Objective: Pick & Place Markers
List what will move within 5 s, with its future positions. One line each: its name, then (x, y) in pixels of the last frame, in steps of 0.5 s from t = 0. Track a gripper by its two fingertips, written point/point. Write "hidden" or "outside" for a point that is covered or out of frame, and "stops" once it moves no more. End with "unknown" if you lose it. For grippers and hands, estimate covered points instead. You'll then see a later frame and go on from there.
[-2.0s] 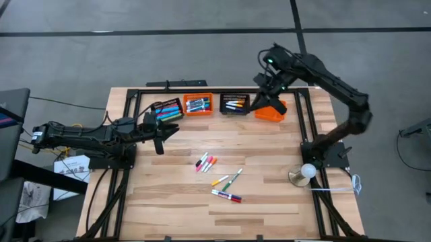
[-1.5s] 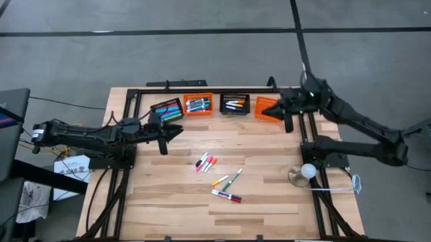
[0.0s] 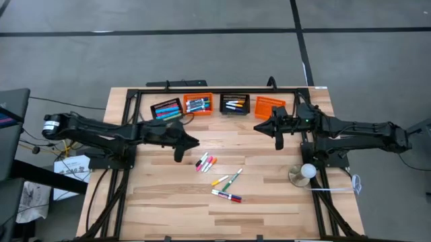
robot's left gripper: (199, 141)/(199, 144) (209, 156)/(209, 157) (216, 152)/(217, 154) (219, 152)/(220, 153) (217, 150)/(222, 154) (217, 161)/(223, 168) (224, 153)/(229, 161) (218, 150)/(226, 157) (215, 162)/(223, 168) (211, 164)/(219, 171) (210, 163)/(218, 169)

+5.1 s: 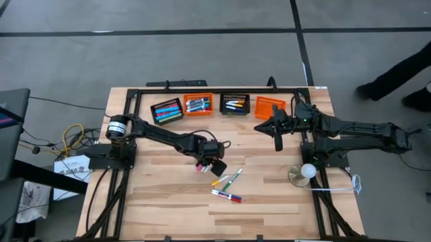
robot's left gripper: (211, 162)/(219, 169) (211, 164)/(219, 171) (211, 164)/(219, 171) (211, 164)/(218, 171) (212, 164)/(216, 168) (216, 166)/(217, 167) (217, 165)/(218, 165) (222, 165)/(224, 168) (221, 165)/(225, 173) stops

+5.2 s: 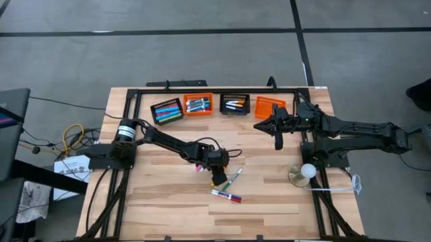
white marker with orange cap: (218, 169) (218, 168) (219, 165) (219, 159) (219, 152) (223, 148) (229, 157) (232, 164) stops
robot's left gripper: (220, 166)/(221, 170) (220, 164)/(220, 168) (220, 161)/(220, 166) (218, 164)/(219, 166) (220, 160)/(220, 161) (225, 143)/(225, 144) (219, 136)/(219, 136) (220, 141)/(220, 141) (221, 140)/(221, 141) (212, 149)/(212, 150) (193, 143)/(193, 143)
robot's right gripper: (253, 126)/(253, 126) (253, 126)/(253, 126) (253, 127)/(253, 127) (253, 127)/(253, 127) (253, 127)/(253, 127) (253, 127)/(253, 127) (253, 127)/(253, 127) (253, 126)/(253, 126) (253, 129)/(253, 129) (245, 143)/(244, 143) (234, 142)/(234, 142)

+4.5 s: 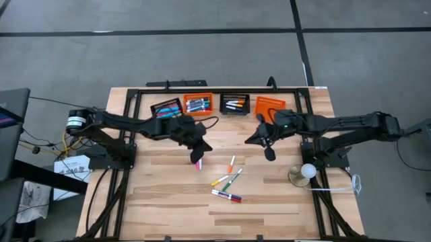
white marker with orange cap: (232, 164) (232, 164) (232, 164) (232, 164) (232, 164) hidden hidden hidden (225, 143) (220, 131) (219, 118)
robot's left gripper: (212, 149)/(212, 150) (193, 143)/(193, 143) (181, 144)/(181, 145) (181, 147)/(181, 148) stops
robot's right gripper: (245, 143)/(244, 143) (234, 142)/(234, 142) (232, 157)/(231, 155) (238, 165)/(232, 161) (235, 165)/(230, 162) (235, 168)/(231, 165) (231, 163)/(230, 162) (226, 152)/(225, 151) (228, 149)/(227, 148) (221, 135)/(221, 134) (218, 106)/(217, 106)

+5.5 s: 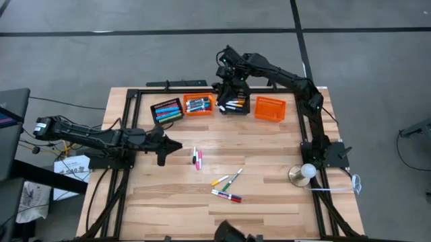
white marker with orange cap: (219, 105) (210, 106) (201, 103) (198, 104) (197, 106) (196, 107) (196, 108) (195, 107) (196, 107) (204, 103) (222, 92)
robot's left gripper: (182, 145)/(183, 147) (182, 119)/(183, 121) (187, 111)/(187, 114) (197, 102)/(198, 109) (199, 100)/(201, 108) (198, 98)/(200, 104) (199, 101)/(200, 104) (199, 102)/(200, 104) (199, 100)/(200, 102) (206, 95)/(207, 97) (229, 87)/(230, 89)
robot's right gripper: (218, 105)/(217, 105) (210, 109)/(208, 108) (202, 105)/(201, 105) (200, 106)/(200, 106) (199, 107)/(199, 106) (198, 107)/(198, 107) (196, 110)/(195, 109) (196, 110)/(195, 108) (208, 105)/(206, 104) (228, 82)/(226, 81) (259, 55)/(257, 53)

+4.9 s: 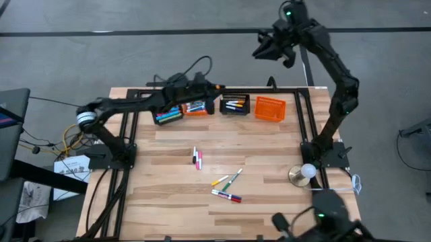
white marker with orange cap: (220, 92) (232, 91) (232, 102) (231, 105) stops
robot's left gripper: (225, 87)/(225, 89) (238, 87)/(239, 89) (244, 95)/(244, 97) (241, 94)/(242, 97) (240, 93)/(240, 95) (232, 73)/(232, 75) (210, 88)/(210, 90) (190, 108)/(190, 108) (170, 124)/(170, 124) (166, 135)/(166, 135) (166, 148)/(166, 148)
robot's right gripper: (255, 58)/(253, 56) (262, 53)/(260, 51) (261, 53)/(259, 52) (261, 54)/(259, 52) (261, 54)/(259, 52) (261, 55)/(259, 53) (247, 76)/(245, 74) (239, 120)/(236, 118) (226, 146)/(224, 144) (223, 166)/(222, 164) (223, 175)/(223, 175)

